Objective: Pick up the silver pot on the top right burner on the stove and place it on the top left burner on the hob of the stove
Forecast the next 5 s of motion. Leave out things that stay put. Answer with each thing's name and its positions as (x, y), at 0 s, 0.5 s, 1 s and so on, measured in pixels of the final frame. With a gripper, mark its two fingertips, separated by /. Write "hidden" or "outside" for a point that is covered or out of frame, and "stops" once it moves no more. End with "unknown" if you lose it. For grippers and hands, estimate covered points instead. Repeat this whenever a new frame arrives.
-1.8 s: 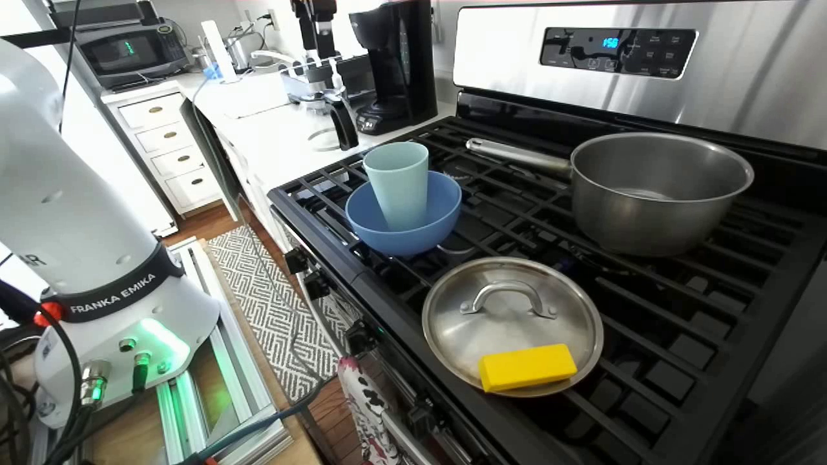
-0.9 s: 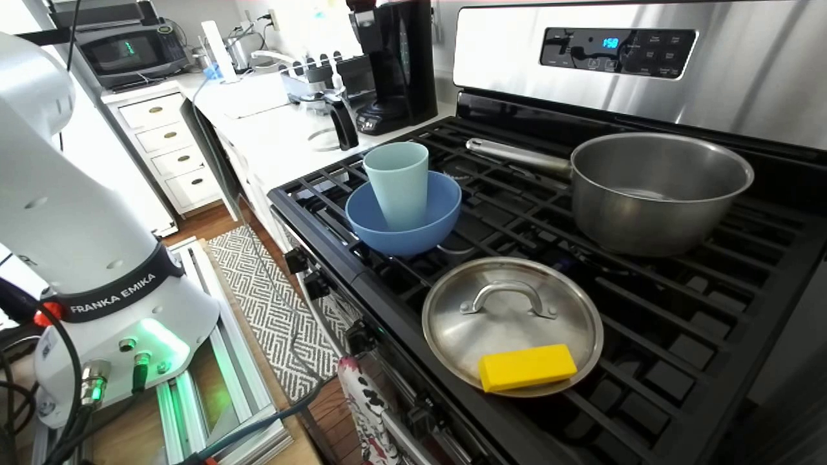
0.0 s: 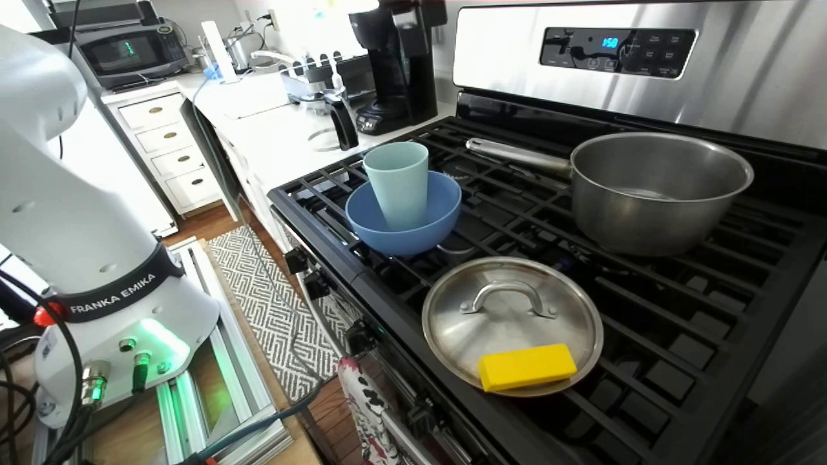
gripper: (420, 55)/(441, 28) (461, 66)/(489, 43) (483, 81)/(515, 56) (495, 123)/(519, 105) (498, 137)/(521, 120) (501, 174)/(521, 155) (516, 186)/(531, 168) (521, 187)/(526, 180) (532, 177)/(533, 176) (548, 180)/(549, 178) (529, 181)/(531, 180)

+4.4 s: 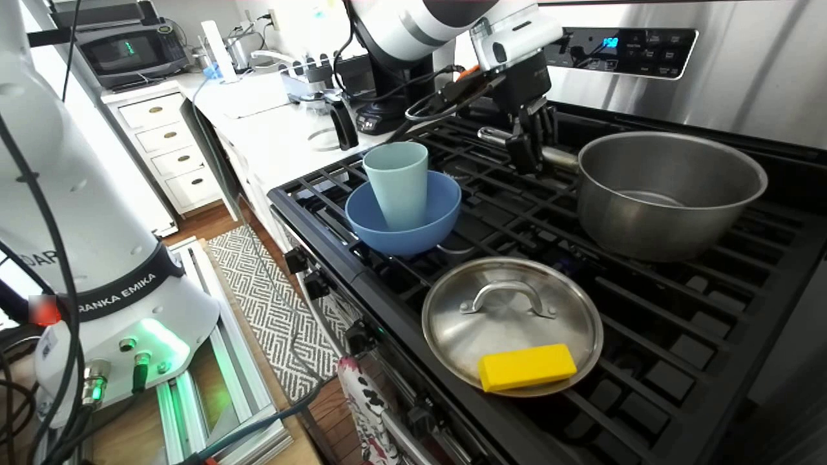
silver pot with long handle: (653, 190) (634, 188) (615, 186) (594, 142) (543, 99) (498, 103) (466, 103) (448, 111) (432, 120) (418, 125) (419, 116)
gripper: (547, 181)/(548, 179) (534, 180)/(536, 179) (523, 176)/(525, 174) (506, 138)/(508, 137) (462, 108)/(463, 108) (432, 108)/(433, 109) (411, 114)/(411, 114) (395, 123)/(395, 122) (389, 131)/(390, 131) (348, 142)/(349, 141) (353, 128)/(353, 128)

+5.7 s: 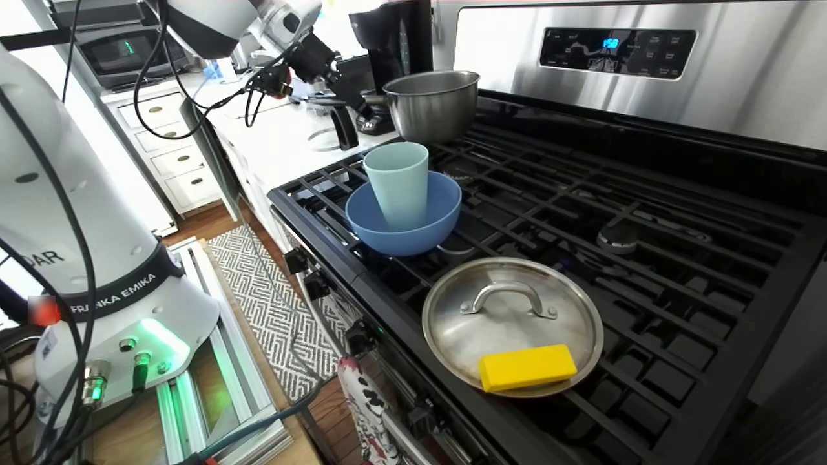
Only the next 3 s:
silver pot with long handle: (421, 105) (416, 109) (412, 114) (418, 118) stops
gripper: (374, 118)/(374, 118) (372, 128)/(372, 128) (374, 125)/(373, 125) (387, 130)/(385, 130) (390, 136)/(385, 135) (372, 142)/(361, 138) (337, 110)/(330, 107)

